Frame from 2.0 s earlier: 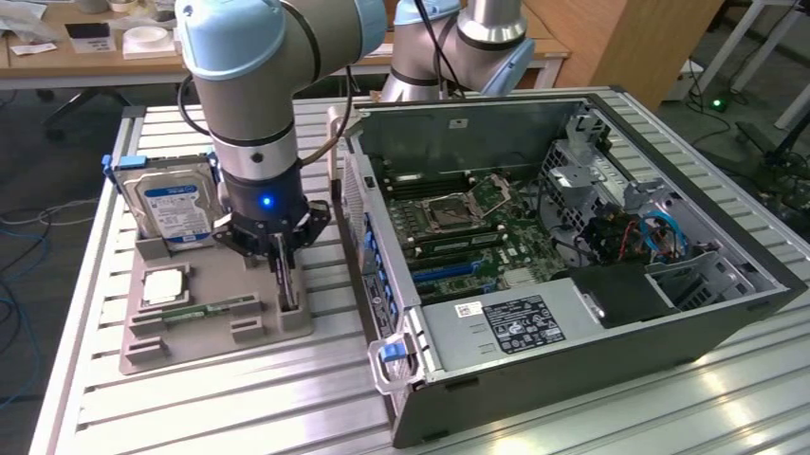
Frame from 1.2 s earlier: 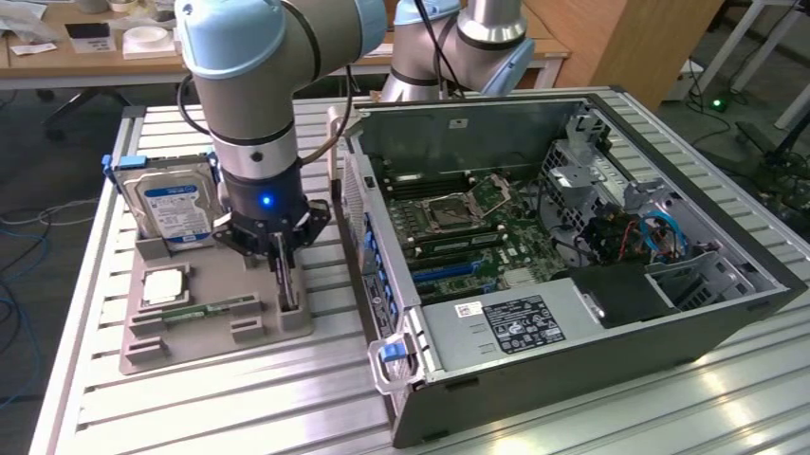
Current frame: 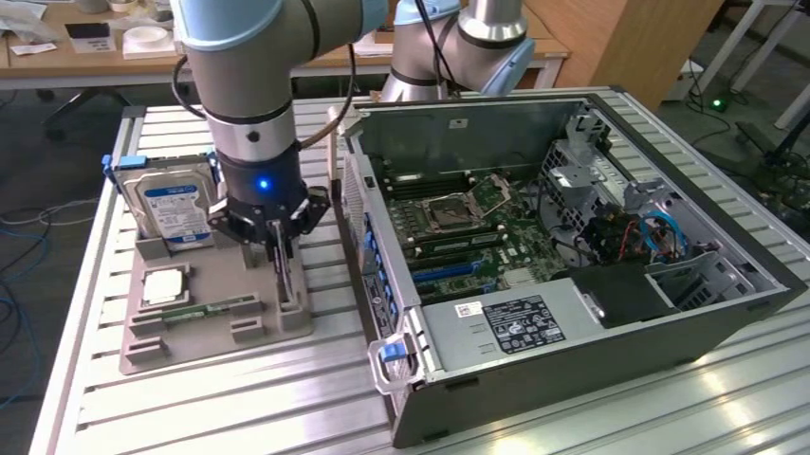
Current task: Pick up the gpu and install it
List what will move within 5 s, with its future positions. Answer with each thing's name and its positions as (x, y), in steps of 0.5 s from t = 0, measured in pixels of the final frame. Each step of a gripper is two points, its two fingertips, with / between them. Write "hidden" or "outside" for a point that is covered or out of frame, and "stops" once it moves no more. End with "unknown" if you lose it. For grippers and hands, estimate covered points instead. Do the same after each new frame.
graphics card: (281, 252) (279, 242) (277, 233) (275, 224) (272, 210) (270, 197) (268, 183) (267, 173) (266, 162) (265, 151) (263, 140)
gripper: (287, 253)/(273, 255) (286, 244)/(271, 246) (285, 235)/(270, 237) (283, 225)/(268, 227) (282, 212)/(265, 214) (280, 199)/(263, 202) (278, 185)/(260, 188) (275, 171)/(258, 173) (273, 157)/(255, 159) (272, 145)/(253, 146) (274, 144)/(255, 146)

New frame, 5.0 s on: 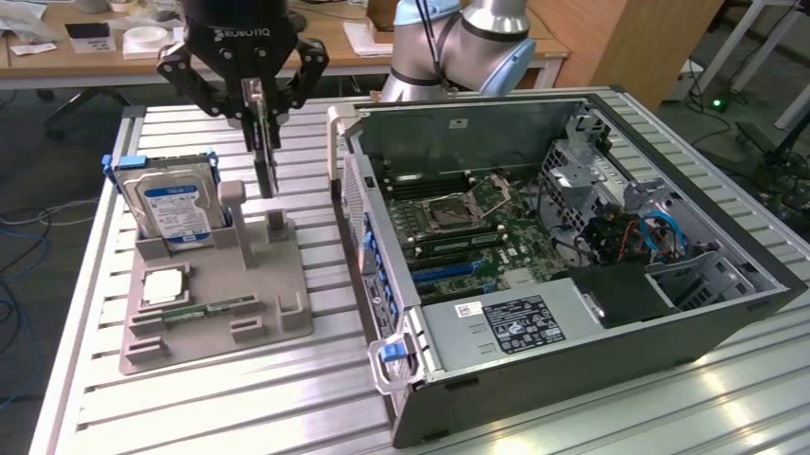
graphics card: (263, 140) (276, 139) (294, 138) (315, 136) (336, 135) (355, 133) (374, 132) (393, 131) (411, 130) (428, 129) (444, 128)
gripper: (274, 144)/(255, 146) (285, 143)/(266, 145) (303, 142)/(285, 144) (325, 141)/(307, 142) (342, 139)/(325, 141) (359, 138)/(342, 139) (376, 137)/(360, 138) (394, 135)/(378, 137) (412, 134)/(396, 135) (428, 133)/(413, 134) (440, 132)/(425, 133)

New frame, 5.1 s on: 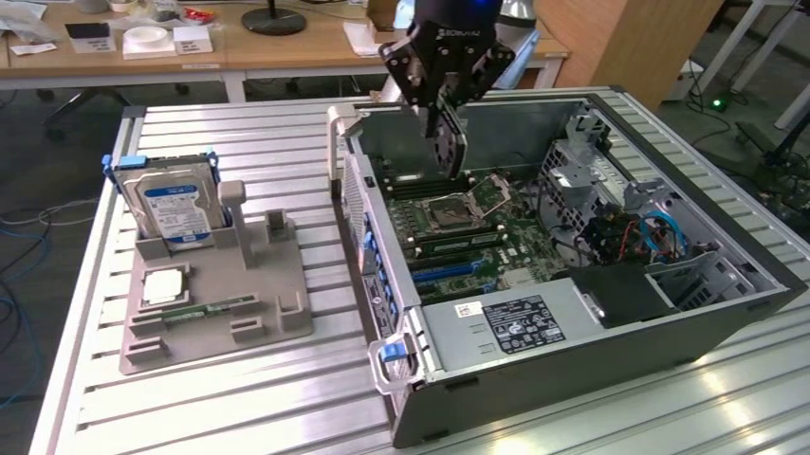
graphics card: (447, 128) (461, 127) (473, 126) (484, 125) (495, 124) (506, 124) (516, 123) (523, 122) stops
gripper: (443, 132)/(428, 133) (456, 131)/(441, 132) (468, 130)/(454, 131) (480, 129)/(465, 130) (489, 129)/(475, 130) (501, 128)/(487, 129) (511, 127)/(498, 129) (521, 127)/(508, 128) stops

